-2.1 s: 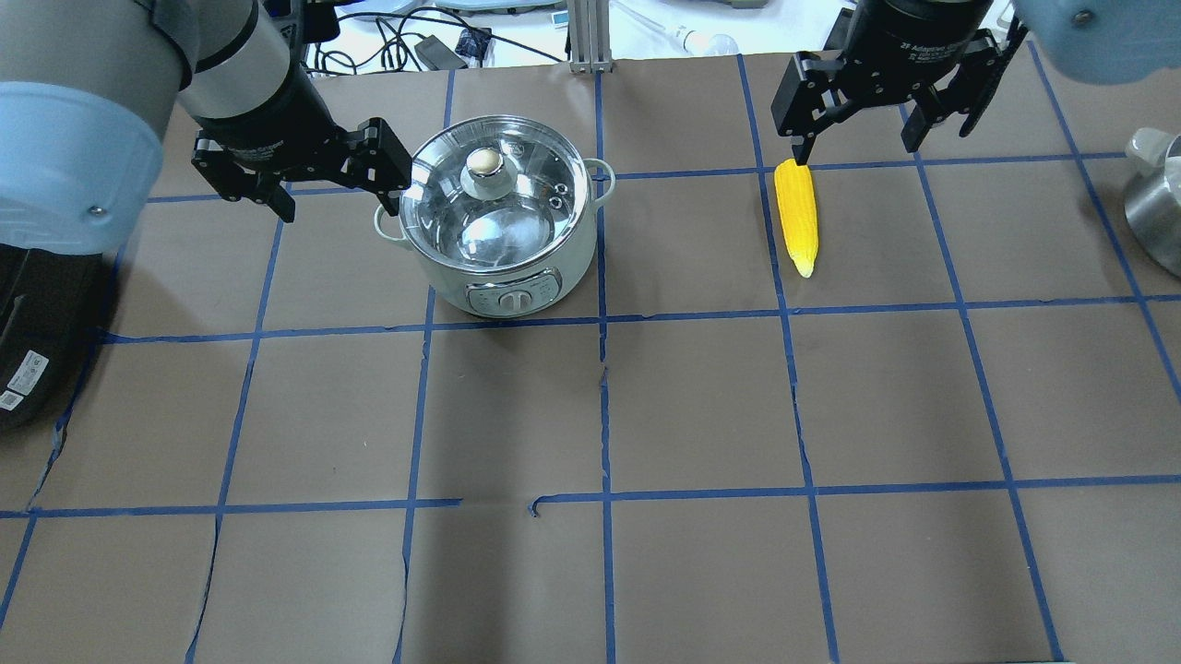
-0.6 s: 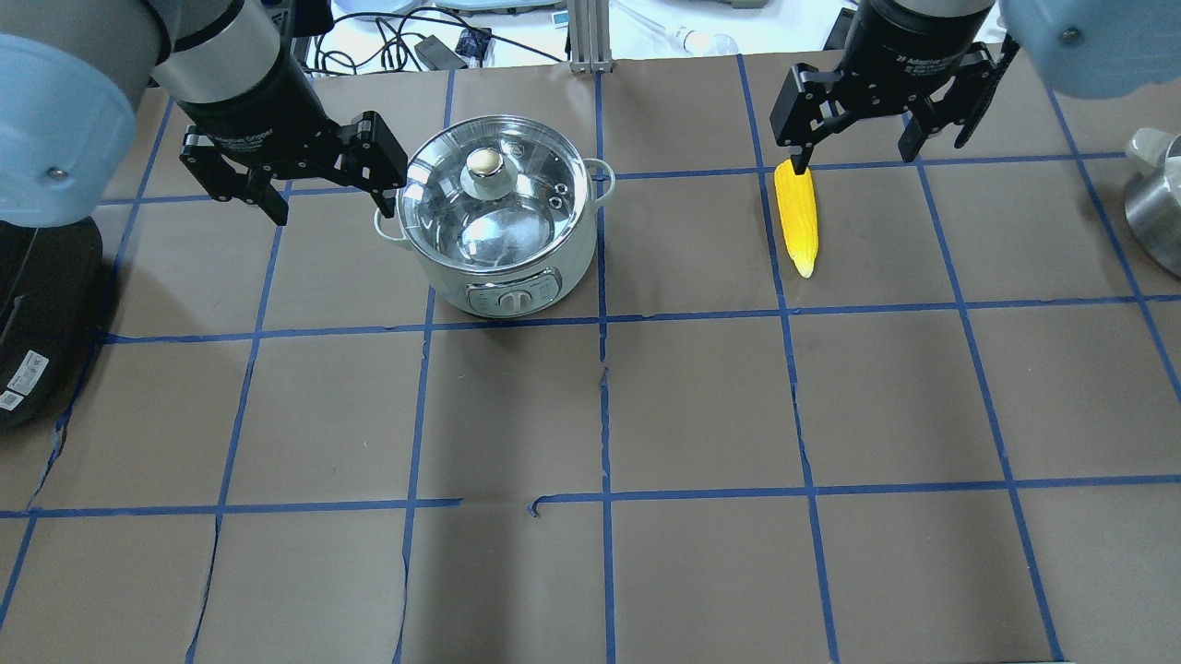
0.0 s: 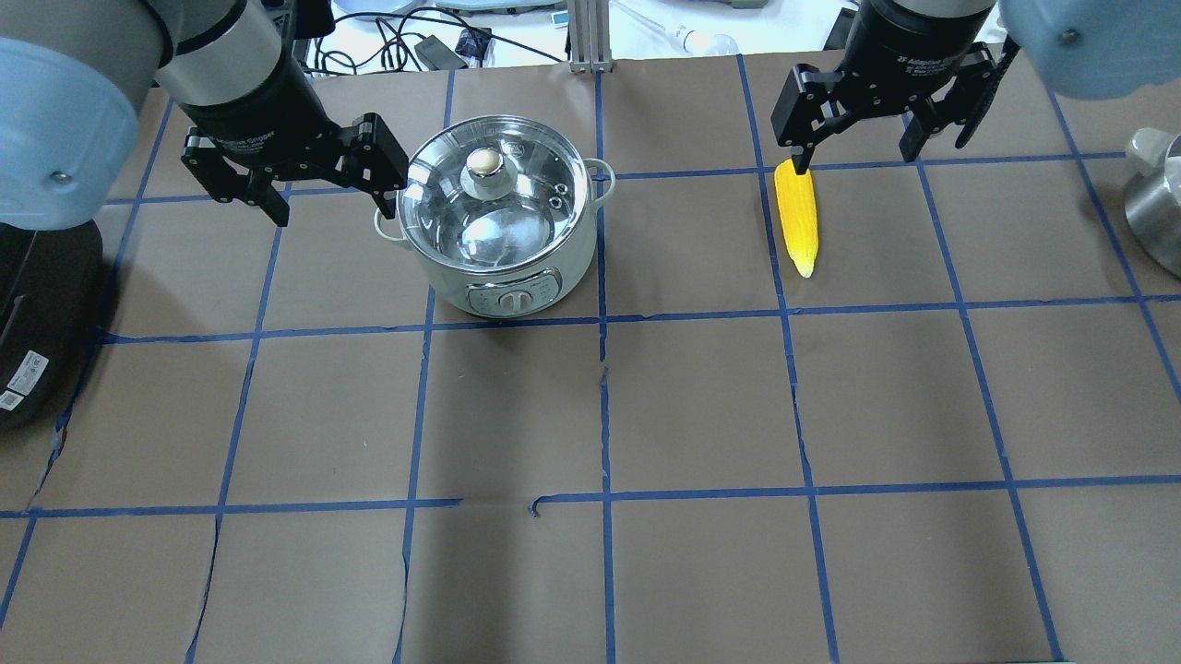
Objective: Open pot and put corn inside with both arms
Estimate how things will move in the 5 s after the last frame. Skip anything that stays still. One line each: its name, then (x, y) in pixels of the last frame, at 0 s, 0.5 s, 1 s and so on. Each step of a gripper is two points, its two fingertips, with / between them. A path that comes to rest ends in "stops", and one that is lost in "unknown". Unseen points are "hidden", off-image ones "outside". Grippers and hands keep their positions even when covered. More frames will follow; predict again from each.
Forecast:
glass pot lid: (495, 192) (495, 192) (495, 192) (495, 192) (495, 192) (495, 192) (495, 192) (495, 192) (495, 192) (492, 189) (467, 168)
robot's left gripper: (291, 219)/(388, 211) (290, 219)/(387, 211) (289, 215)/(386, 207) (291, 203)/(386, 195) (311, 178)/(401, 169) (353, 156)/(432, 146) (408, 136)/(481, 125) (440, 151)/(511, 141) (450, 169)/(514, 162) (466, 169)/(503, 164) (455, 136)/(493, 132)
robot's right gripper: (802, 166)/(901, 155) (801, 170)/(898, 159) (791, 162)/(881, 153) (776, 155)/(853, 149) (765, 165)/(832, 161) (771, 180)/(834, 177) (770, 196)/(831, 194) (768, 200)/(827, 198) (769, 202)/(822, 201) (776, 210)/(814, 209) (782, 205)/(810, 204)

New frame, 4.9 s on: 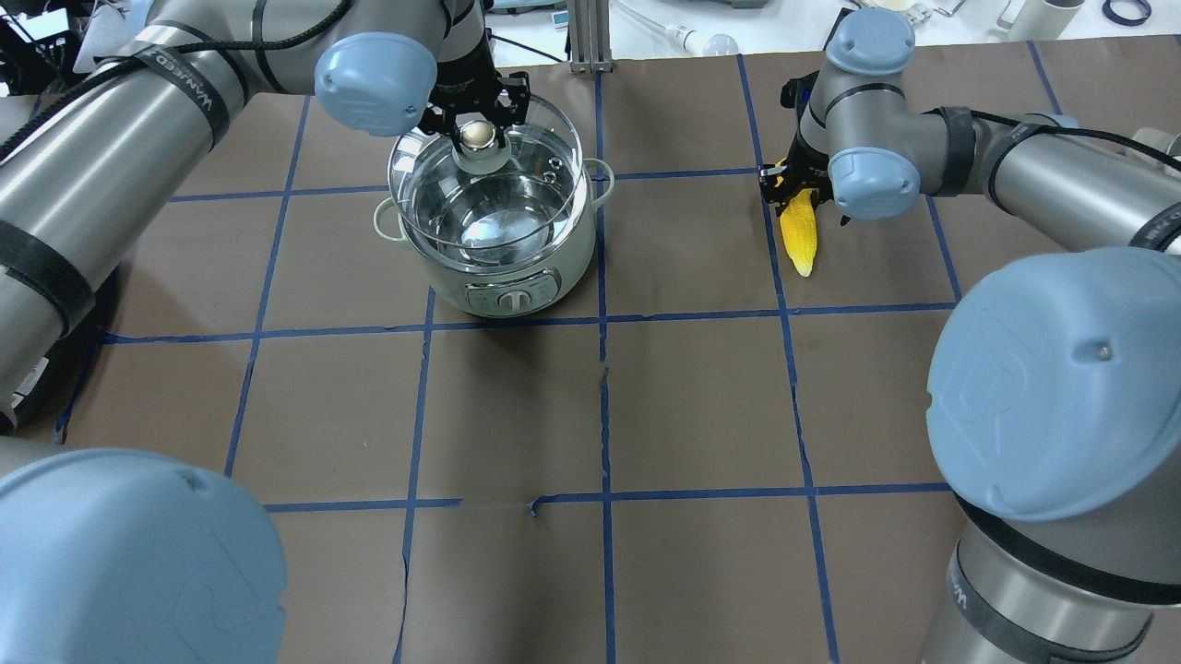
glass pot lid: (485, 172) (395, 152) (328, 194) (265, 245) (247, 288) (254, 318) stops
yellow corn cob: (797, 216) (774, 184) (667, 179) (548, 176) (497, 191) (488, 211) stops
robot's left gripper: (460, 145)/(498, 140) (377, 123)/(416, 120) (247, 154)/(285, 154) (210, 225)/(246, 226) (225, 279)/(260, 278) (230, 300)/(264, 298) (232, 301)/(266, 299) (209, 290)/(273, 287) (203, 268)/(270, 262) (173, 246)/(249, 239) (183, 232)/(276, 228)
robot's right gripper: (782, 208)/(810, 207) (767, 173)/(789, 173) (654, 136)/(678, 137) (526, 137)/(552, 140) (480, 175)/(505, 177) (482, 197)/(507, 198) (476, 203)/(517, 205) (459, 184)/(527, 189) (508, 154)/(582, 153) (660, 122)/(742, 111) (771, 152)/(860, 134)

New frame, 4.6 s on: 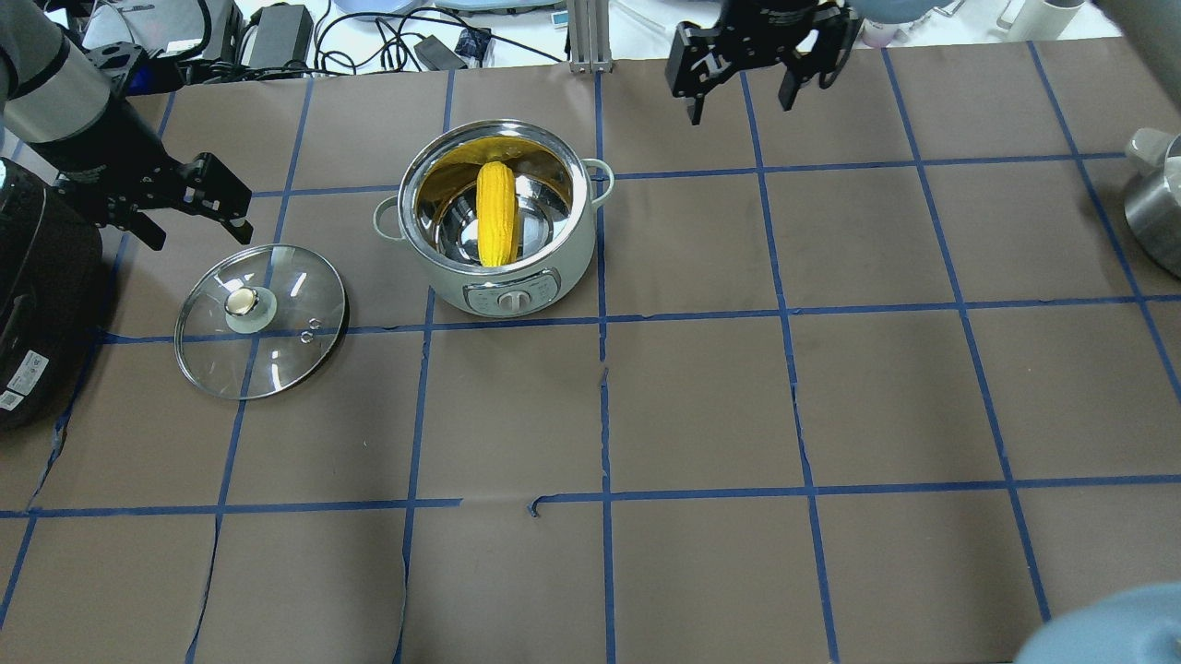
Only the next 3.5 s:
robot's left gripper: (168, 244)/(248, 238) (192, 228)/(287, 225) (229, 218)/(327, 212) (257, 209)/(355, 204) stops
robot's right gripper: (696, 119)/(780, 106) (777, 162)/(867, 143) (799, 157)/(892, 134) (812, 169)/(906, 145) stops

